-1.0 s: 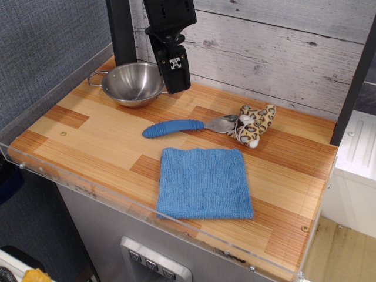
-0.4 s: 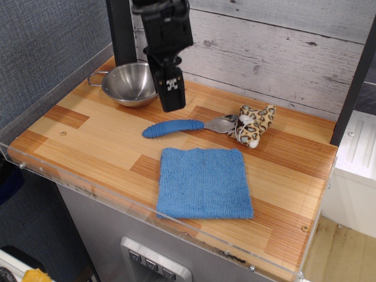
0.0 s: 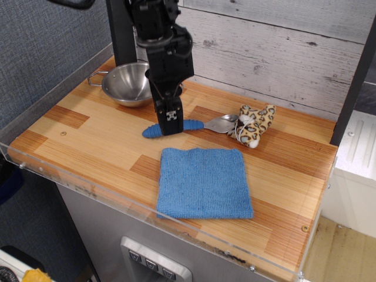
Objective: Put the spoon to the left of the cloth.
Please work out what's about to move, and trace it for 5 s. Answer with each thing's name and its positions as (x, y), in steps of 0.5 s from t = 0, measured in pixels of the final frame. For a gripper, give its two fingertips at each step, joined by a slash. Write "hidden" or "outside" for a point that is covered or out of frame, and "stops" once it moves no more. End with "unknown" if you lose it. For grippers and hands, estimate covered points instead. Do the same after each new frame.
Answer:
blue-handled metal spoon: (190, 126) (191, 128) (192, 130) (189, 124) (190, 133) (178, 123) (162, 103) (146, 100) (117, 125) (87, 134) (78, 145)
black robot gripper: (173, 133)/(175, 98) (179, 142)/(181, 108) (187, 140)/(190, 110) (187, 134)/(188, 119) (188, 143)/(189, 130) (175, 134)/(176, 121) (158, 114)/(157, 100) (137, 110)/(141, 97) (104, 134)/(110, 122) (75, 143)/(82, 132) (65, 156)/(73, 144)

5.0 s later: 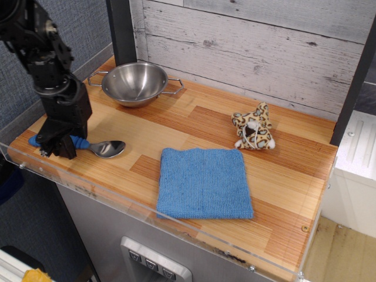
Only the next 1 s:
black robot gripper: (65, 156)/(73, 144) (67, 167)/(83, 138) (62, 146)/(79, 117)

